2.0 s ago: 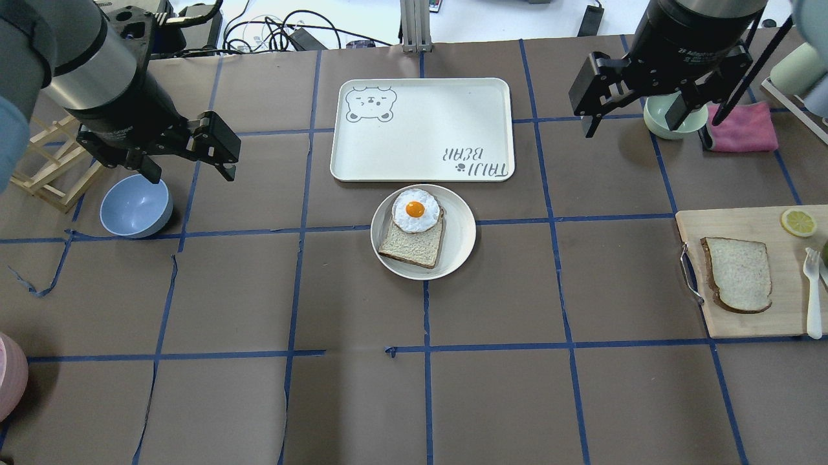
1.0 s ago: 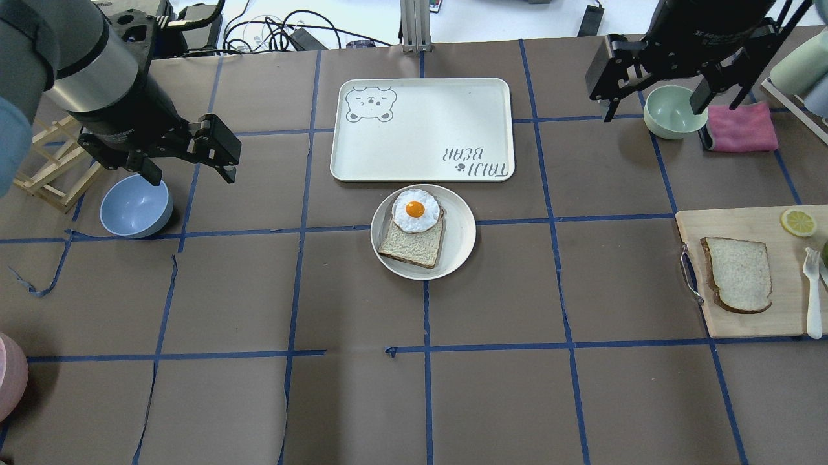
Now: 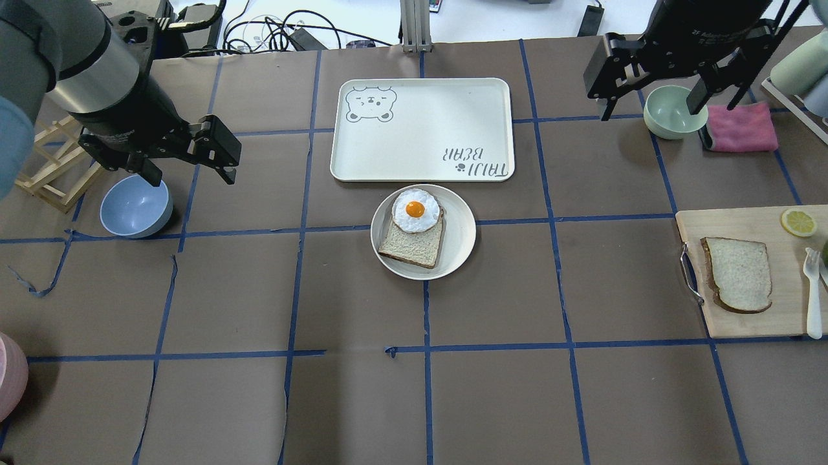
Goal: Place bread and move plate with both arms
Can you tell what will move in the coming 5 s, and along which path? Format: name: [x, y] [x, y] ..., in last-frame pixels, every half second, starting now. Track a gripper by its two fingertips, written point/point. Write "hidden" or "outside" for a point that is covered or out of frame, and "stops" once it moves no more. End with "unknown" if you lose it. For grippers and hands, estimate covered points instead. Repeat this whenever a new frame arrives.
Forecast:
robot's right gripper: [606, 113]/[687, 108] [599, 110]/[678, 105] [604, 104]/[679, 101] [680, 163]/[746, 172] [694, 233]/[751, 246] [689, 251]/[744, 262] [690, 256]/[740, 266] [696, 258]/[734, 266] [707, 264]/[727, 268] [714, 267]/[720, 268] [720, 261]/[726, 262]

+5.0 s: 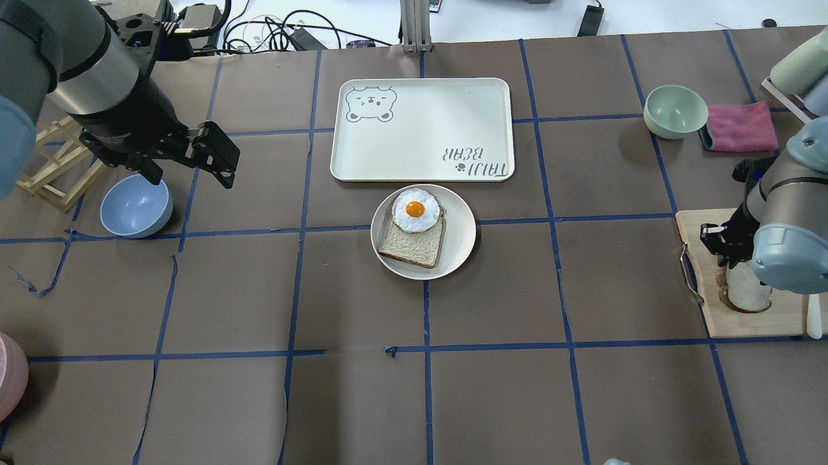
dark-crusted bread slice: [747, 278] [749, 241] [667, 183] [567, 198] [467, 214] [406, 224] [407, 227] stops
robot's left gripper: [162, 180]/[228, 183] [162, 180]/[228, 183] [162, 181]/[229, 183] [167, 177]/[232, 179] [173, 178]/[238, 178] [176, 181]/[241, 180] [177, 180]/[241, 178] [177, 180]/[241, 179] [175, 180]/[239, 179] [175, 180]/[239, 180] [195, 179]/[254, 178]
robot's right gripper: [721, 260]/[727, 261] [729, 224]/[734, 224] [648, 162]/[654, 162] [508, 173]/[512, 173] [420, 196]/[424, 197] [387, 205]/[390, 206] [391, 210]/[395, 211] [391, 212]/[394, 213] [377, 193]/[412, 205] [438, 153]/[490, 162] [513, 131]/[573, 134]

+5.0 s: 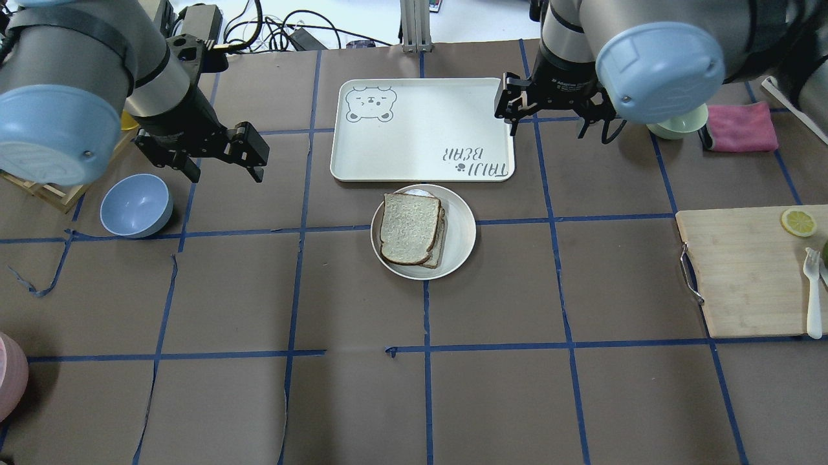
dark-crusted bread slice: [409, 230] [409, 230] [409, 230] [409, 230] [411, 230] [413, 227] [416, 219] [419, 211] [417, 188] [410, 151] [411, 131]
round white plate: [423, 231] [423, 231] [423, 231] [423, 231] [423, 231] [424, 228] [426, 219] [427, 210] [425, 187] [419, 150] [419, 130]
pale bread slice: [413, 235] [413, 235] [413, 235] [413, 235] [414, 235] [417, 231] [420, 222] [424, 213] [422, 189] [415, 154] [416, 134]
robot's left gripper: [199, 179]/[257, 178] [263, 192]/[310, 187] [318, 207]/[352, 202] [339, 216]/[366, 212] [353, 224]/[378, 221] [359, 228]/[380, 225] [371, 225]/[373, 225] [376, 213]/[378, 212] [366, 190]/[368, 189] [361, 140]/[363, 140] [372, 116]/[374, 115]
robot's right gripper: [515, 129]/[576, 132] [545, 118]/[614, 119] [557, 118]/[631, 118] [556, 120]/[629, 120] [556, 121]/[629, 121] [570, 114]/[645, 108] [571, 108]/[645, 100] [574, 104]/[648, 95] [575, 101]/[650, 92] [572, 102]/[646, 93] [566, 103]/[639, 95]

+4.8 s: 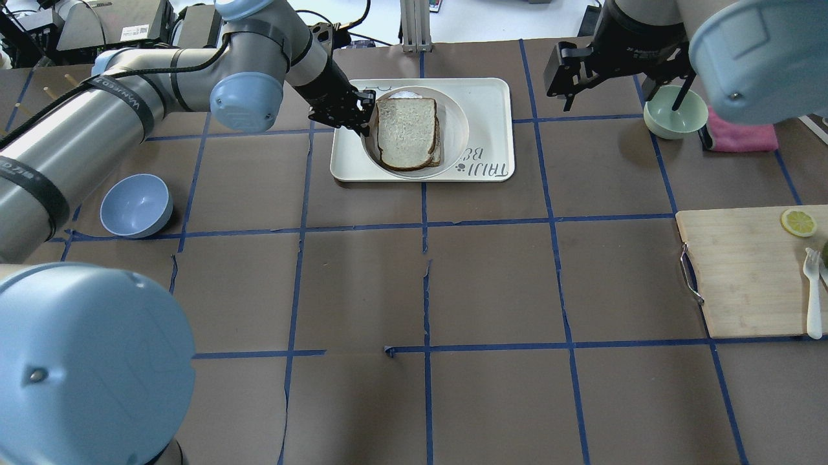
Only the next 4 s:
dark-crusted bread slice: [406, 133] [415, 129] [424, 125] [436, 127] stops
round white plate: [415, 132] [424, 128] [432, 124] [441, 125] stops
pale bread slice: [411, 136] [420, 132] [428, 128] [440, 128] stops
robot's left gripper: [366, 124]/[368, 124] [376, 116]/[378, 115] [387, 117]/[391, 117] [365, 108]/[395, 104] [301, 98]/[345, 94] [230, 98]/[286, 97] [207, 144]/[269, 141] [203, 179]/[266, 175] [188, 182]/[252, 177]
robot's right gripper: [565, 103]/[638, 95] [567, 102]/[641, 94] [574, 101]/[649, 93] [575, 90]/[649, 80] [572, 92]/[644, 82] [555, 90]/[625, 85] [561, 102]/[631, 96] [563, 100]/[633, 94] [566, 99]/[637, 93]

